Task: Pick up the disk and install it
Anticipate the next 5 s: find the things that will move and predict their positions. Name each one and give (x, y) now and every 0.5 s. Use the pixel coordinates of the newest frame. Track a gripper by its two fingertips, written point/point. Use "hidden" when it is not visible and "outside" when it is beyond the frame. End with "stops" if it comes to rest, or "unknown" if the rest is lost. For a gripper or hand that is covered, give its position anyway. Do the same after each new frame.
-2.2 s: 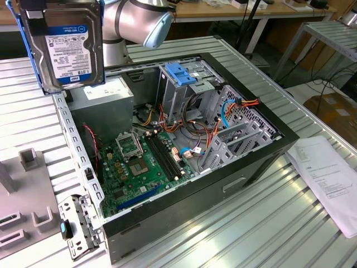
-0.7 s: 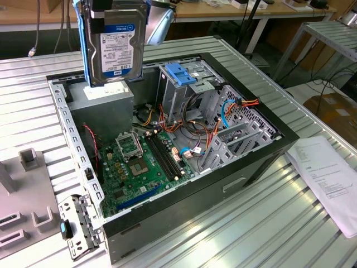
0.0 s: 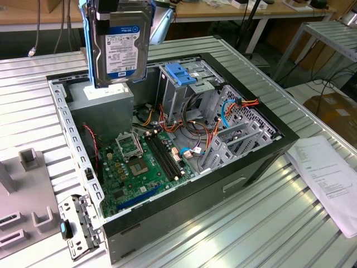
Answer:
hard disk in blue caddy: (119, 44) (121, 46) (122, 47) (122, 47) (122, 48) (126, 53) (130, 60) (144, 62) (159, 62) (168, 65) (173, 73)
gripper: (100, 27)/(105, 36) (102, 30)/(107, 39) (102, 30)/(108, 39) (102, 30)/(108, 39) (102, 30)/(108, 39) (106, 36)/(112, 45) (112, 45)/(118, 54) (127, 46)/(134, 55) (145, 44)/(152, 53) (151, 50)/(159, 60) (157, 57)/(164, 67)

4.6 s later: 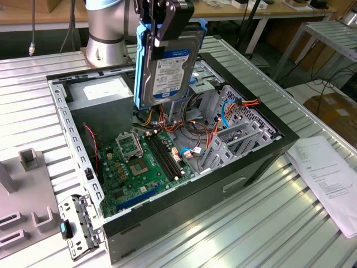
hard disk in blue caddy: (169, 66) (175, 74) (181, 81) (197, 89) (210, 90) (219, 92) (229, 93) (239, 94) (246, 96) (251, 98) (252, 100)
gripper: (152, 52)/(160, 61) (158, 59)/(166, 69) (165, 69)/(174, 79) (184, 70)/(193, 80) (195, 73)/(205, 84) (211, 80)/(221, 91) (221, 78)/(231, 88) (233, 76)/(243, 86) (239, 80)/(249, 90) (243, 82)/(254, 92) (246, 85)/(256, 95)

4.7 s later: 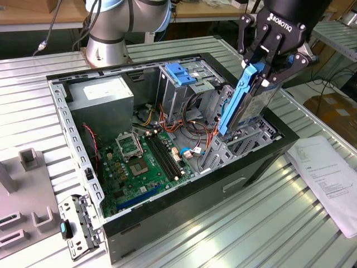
hard disk in blue caddy: (252, 99) (252, 101) (251, 103) (251, 105) (251, 107) (250, 109) (249, 110) (248, 112) (247, 114) stops
gripper: (246, 82)/(256, 92) (245, 87)/(255, 97) (245, 88)/(256, 98) (245, 90)/(255, 100) (245, 90)/(255, 100) (245, 91)/(255, 101) (244, 92)/(254, 102) (243, 94)/(253, 104) (242, 97)/(252, 106) stops

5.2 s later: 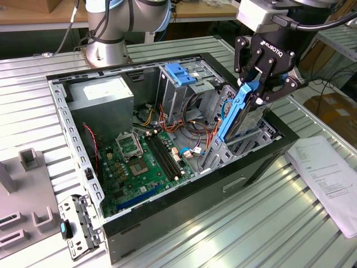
hard disk in blue caddy: (246, 116) (246, 115) (247, 113) (251, 107) (253, 102) (251, 102) (251, 102) (252, 102) (254, 101) stops
gripper: (242, 98)/(251, 108) (242, 98)/(251, 108) (243, 96)/(253, 105) (247, 87)/(258, 97) (247, 85)/(257, 95) (245, 85)/(256, 95) (245, 85)/(256, 95) (246, 85)/(257, 95) (248, 84)/(259, 94) stops

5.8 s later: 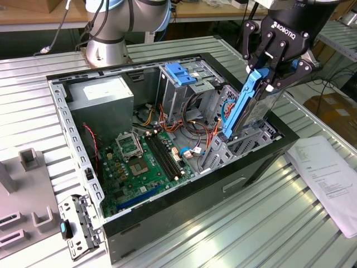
hard disk in blue caddy: (256, 103) (254, 104) (250, 109) (245, 116) (242, 120) (239, 126) (236, 130) (235, 132) (234, 133) (233, 135) (232, 137)
gripper: (250, 86)/(260, 96) (248, 87)/(259, 97) (246, 90)/(256, 100) (241, 98)/(251, 108) (239, 102)/(249, 112) (235, 109)/(244, 119) (232, 115)/(241, 124) (230, 119)/(239, 128) stops

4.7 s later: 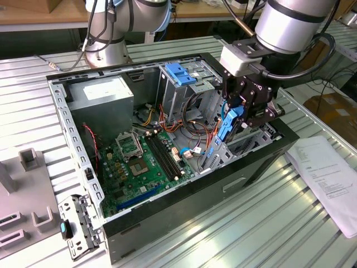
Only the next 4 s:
hard disk in blue caddy: (233, 135) (231, 138) (229, 141) (228, 143) (226, 146) stops
gripper: (230, 119)/(238, 129) (230, 119)/(238, 129) (230, 120)/(238, 129) (228, 124)/(236, 133) (227, 122)/(237, 134) (230, 127)/(233, 130) stops

